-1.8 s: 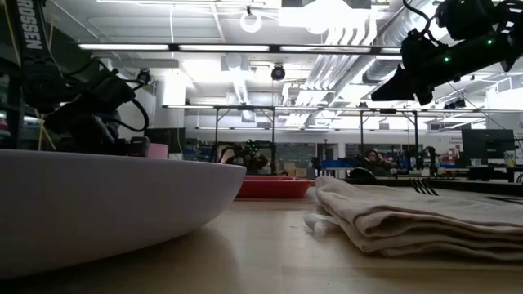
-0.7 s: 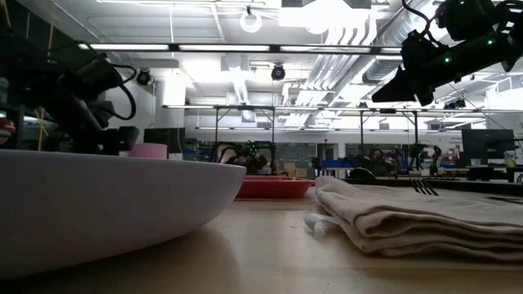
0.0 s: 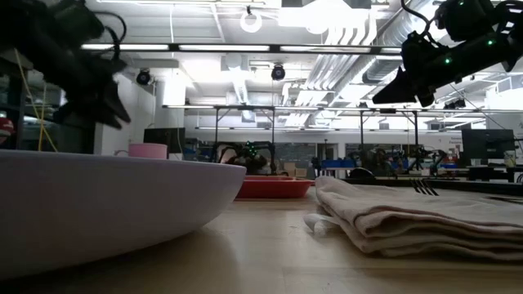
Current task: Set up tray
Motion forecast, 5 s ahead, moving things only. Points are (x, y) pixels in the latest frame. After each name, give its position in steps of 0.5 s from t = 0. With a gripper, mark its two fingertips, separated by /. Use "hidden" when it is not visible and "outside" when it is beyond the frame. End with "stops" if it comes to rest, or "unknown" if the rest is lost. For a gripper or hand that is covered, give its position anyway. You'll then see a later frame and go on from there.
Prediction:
robot's left gripper: (120, 123)/(129, 116) (112, 78)/(118, 66) (85, 69)/(90, 55) (66, 55)/(71, 41) (101, 60)/(106, 50) (117, 82)/(122, 71) (128, 92)/(132, 80) (132, 89)/(135, 77) (128, 90)/(129, 77) (112, 91)/(113, 77) (99, 90)/(98, 74)
robot's right gripper: (371, 101)/(372, 101) (371, 100)/(371, 101) (369, 98)/(370, 99) (367, 93)/(368, 93) (365, 87)/(366, 88) (365, 83)/(365, 84) (363, 76)/(364, 77) (361, 64)/(362, 65) (337, 33)/(337, 34) outside/(299, 1) outside

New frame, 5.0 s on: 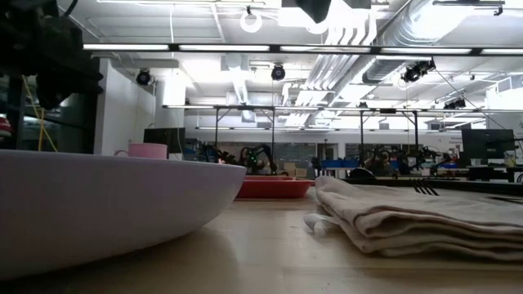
robot's left gripper: (99, 90)/(98, 74) (86, 93)/(83, 77) (78, 83)/(69, 65) (77, 83)/(67, 64) stops
robot's right gripper: outside outside (232, 11)/(234, 14) (205, 31)/(206, 35) (202, 77)/(203, 80) (191, 63)/(192, 67) (181, 50)/(185, 62) (159, 8)/(168, 30) (142, 88)/(155, 101) (184, 128)/(194, 136) (188, 167)/(199, 171)

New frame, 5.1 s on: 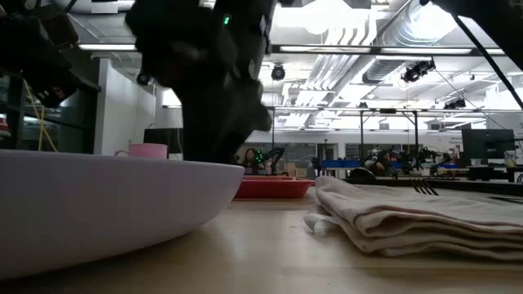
lavender plate: (91, 207) (96, 208) (130, 210) (142, 213) (137, 192) (147, 74) (160, 41) (168, 67) (178, 87) (189, 102) (187, 118)
robot's right gripper: (189, 182)/(201, 185) (196, 198)/(205, 199) (197, 198)/(198, 198) (197, 196)/(197, 196) (198, 145)/(198, 145) (219, 96)/(219, 96) (240, 79)/(240, 79) (239, 92)/(239, 92) (240, 105)/(240, 105) (242, 110)/(242, 110) (237, 107)/(237, 107)

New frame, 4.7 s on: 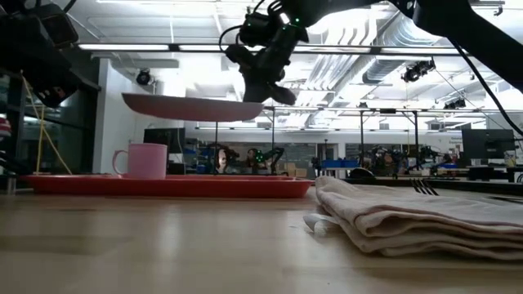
lavender plate: (193, 108) (184, 124) (176, 142) (173, 163) (173, 169) (174, 171) stops
robot's right gripper: (241, 110)/(241, 110) (235, 113)/(235, 113) (227, 139)/(227, 139) (224, 158)/(224, 158) (226, 170)/(226, 170) (225, 169)/(225, 169) (226, 169)/(226, 169) (224, 168)/(227, 170) (222, 167)/(228, 171) (227, 163)/(234, 167) (240, 134)/(247, 138)

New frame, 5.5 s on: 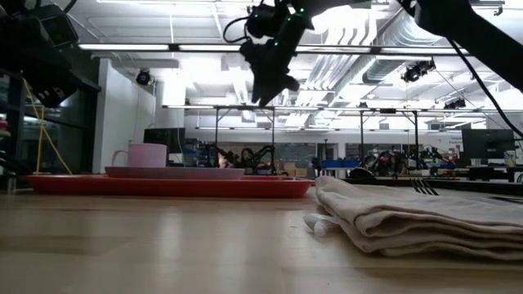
robot's left gripper: (76, 81)/(64, 63) (76, 81)/(64, 63) (75, 81)/(64, 63) (76, 81)/(64, 63) (75, 81)/(63, 62) (75, 81)/(63, 62) (77, 82)/(66, 64) (88, 67)/(78, 48) (98, 30)/(85, 5) outside outside
robot's right gripper: (253, 101)/(259, 105) (274, 64)/(280, 65) (294, 33)/(298, 36) (310, 23)/(313, 26) (332, 1)/(335, 6) outside outside (398, 2)/(400, 9) (398, 34)/(399, 42) (390, 57)/(390, 65) (391, 76)/(391, 84)

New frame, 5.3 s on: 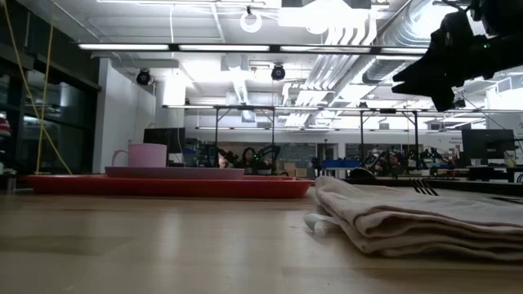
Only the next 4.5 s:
robot's right gripper: (391, 81)/(391, 89) (388, 84)/(387, 93) (389, 82)/(387, 91) (391, 94)/(389, 103) (392, 89)/(390, 98) (394, 86)/(391, 95) stops

